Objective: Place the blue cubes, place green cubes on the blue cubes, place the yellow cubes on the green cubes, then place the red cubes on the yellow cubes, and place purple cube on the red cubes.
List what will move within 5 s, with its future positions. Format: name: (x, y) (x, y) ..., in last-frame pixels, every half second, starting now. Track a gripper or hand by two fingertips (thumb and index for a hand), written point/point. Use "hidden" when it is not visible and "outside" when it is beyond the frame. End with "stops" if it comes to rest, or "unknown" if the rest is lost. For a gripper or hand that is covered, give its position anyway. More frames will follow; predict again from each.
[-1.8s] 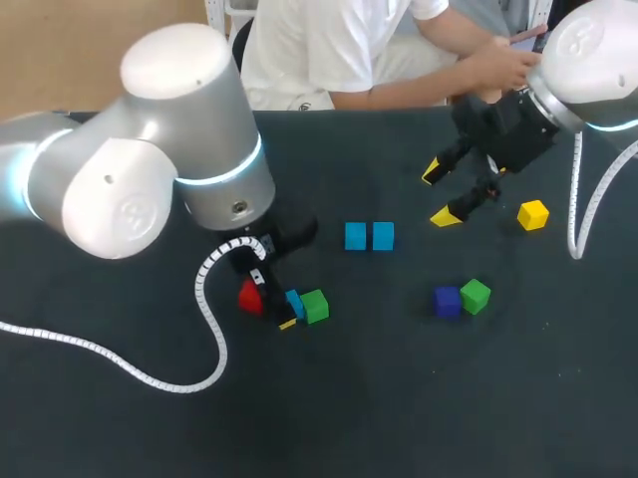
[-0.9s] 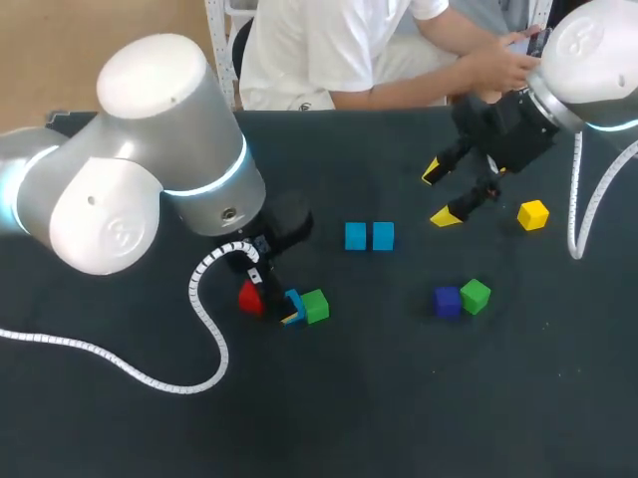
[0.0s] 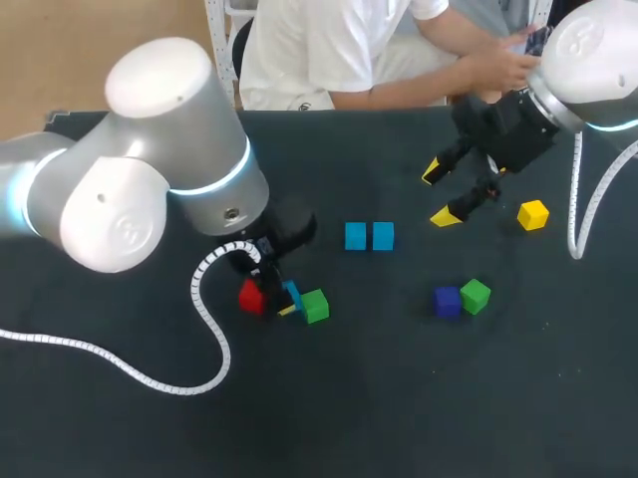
light blue cube: (288, 297) (284, 287) (281, 258) (291, 235) (293, 230) (293, 230) (308, 236) (317, 237) (322, 236) stops
hand on the left: (526, 36)/(541, 61) (518, 42)/(541, 59) (513, 40)/(541, 59) (512, 41)/(540, 62) (511, 41)/(540, 60) (515, 42)/(541, 57) (513, 42)/(542, 56) stops
hand on the right: (508, 44)/(534, 28) (508, 44)/(536, 26) (508, 44)/(542, 30) (508, 45)/(546, 32) (508, 45)/(550, 30) (508, 45)/(550, 28) (508, 44)/(549, 27) (508, 43)/(549, 26) stops
robot's left gripper: (274, 282)/(286, 310) (276, 284)/(282, 299) (273, 253)/(277, 269) (286, 226)/(289, 240) (287, 225)/(289, 239) (286, 225)/(289, 239) (300, 232)/(302, 247) (302, 227)/(305, 242) (321, 225)/(323, 239) (322, 229)/(324, 243) (321, 230)/(323, 245)

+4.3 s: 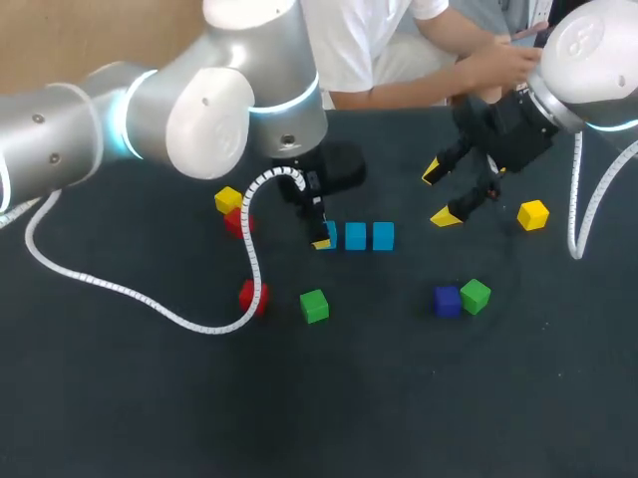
robot's left gripper: (320, 230)/(322, 243) (321, 229)/(324, 243) (323, 232)/(325, 246) (324, 233)/(326, 247) (324, 230)/(326, 244) (324, 232)/(326, 246) (324, 230)/(326, 243) (323, 230)/(325, 244) (323, 226)/(327, 248) (319, 215)/(326, 254) (318, 220)/(323, 251)

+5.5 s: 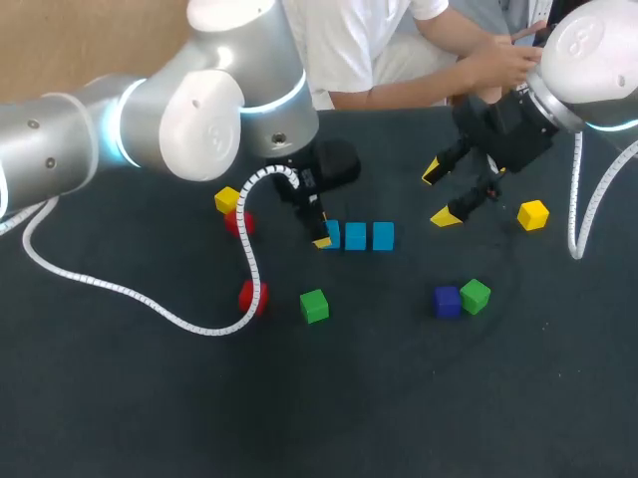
robot's left gripper: (321, 228)/(323, 243) (319, 229)/(321, 243) (319, 232)/(322, 246) (321, 233)/(323, 246) (321, 232)/(323, 245) (319, 231)/(322, 245) (320, 232)/(322, 245) (318, 223)/(324, 256) (310, 209)/(320, 251) (298, 214)/(310, 259) (279, 212)/(294, 258)

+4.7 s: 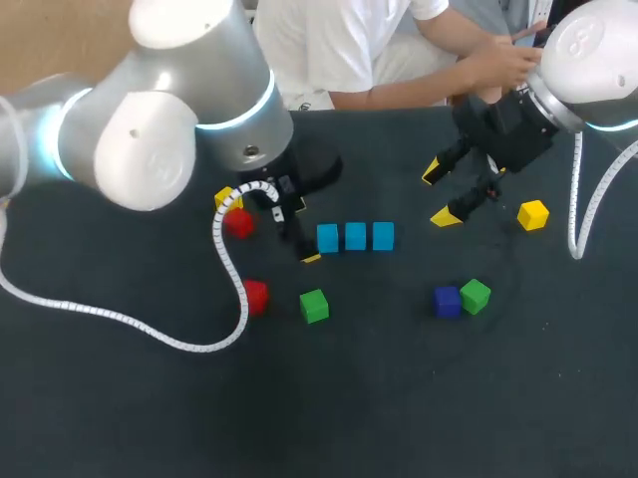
robot's left gripper: (298, 210)/(311, 256) (269, 214)/(284, 262) (257, 217)/(271, 267) (249, 218)/(262, 270) (237, 211)/(243, 260) (238, 203)/(244, 251) (247, 190)/(251, 237) (249, 187)/(253, 234) (243, 203)/(255, 249) (276, 243)/(290, 296) (296, 265)/(315, 312)

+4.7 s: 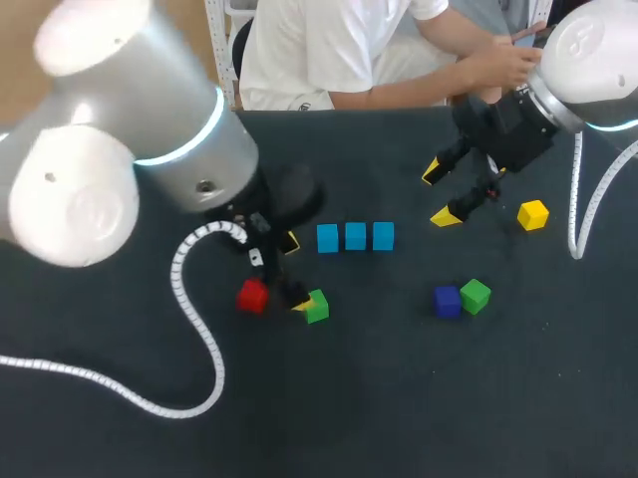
green cube: (314, 306) (314, 306) (314, 306) (314, 306) (314, 306) (314, 306) (314, 306) (312, 300) (308, 290) (304, 280) (290, 235)
robot's left gripper: (290, 250)/(304, 302) (299, 276)/(320, 324) (279, 283)/(304, 334) (287, 272)/(308, 322) (296, 280)/(316, 328) (296, 279)/(315, 325) (301, 276)/(319, 321) (299, 279)/(315, 319) (305, 292)/(311, 307) (298, 278)/(304, 294) (284, 231)/(286, 248)

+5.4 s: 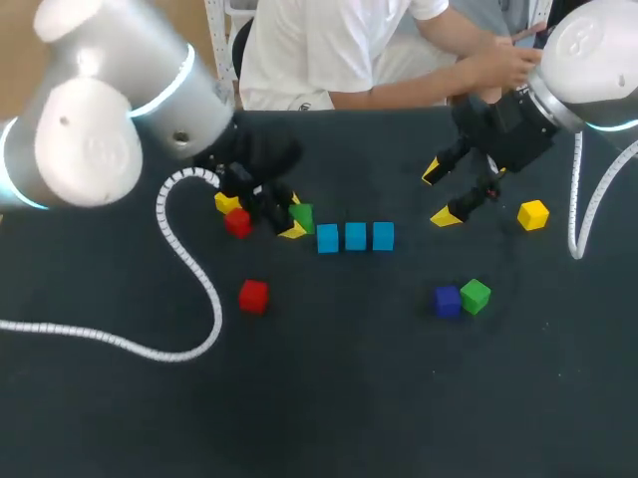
green cube: (301, 220) (330, 223) (331, 223) (335, 227) (341, 235) (347, 242) (350, 242) (350, 234) stops
hand on the left: (510, 39)/(543, 53) (510, 39)/(543, 53) (510, 39)/(543, 53) (510, 39)/(543, 53) (510, 42)/(541, 57) (510, 46)/(538, 63) (509, 50)/(535, 69) stops
hand on the right: (508, 43)/(545, 24) (508, 43)/(545, 24) (508, 43)/(545, 24) (508, 43)/(546, 25) (508, 46)/(546, 29) (507, 49)/(546, 34) stops
robot's left gripper: (298, 216)/(298, 232) (326, 220)/(327, 235) (328, 220)/(328, 235) (328, 220)/(328, 235) (347, 227)/(349, 242) (345, 244)/(350, 259) (344, 241)/(349, 256) (344, 229)/(347, 244) stops

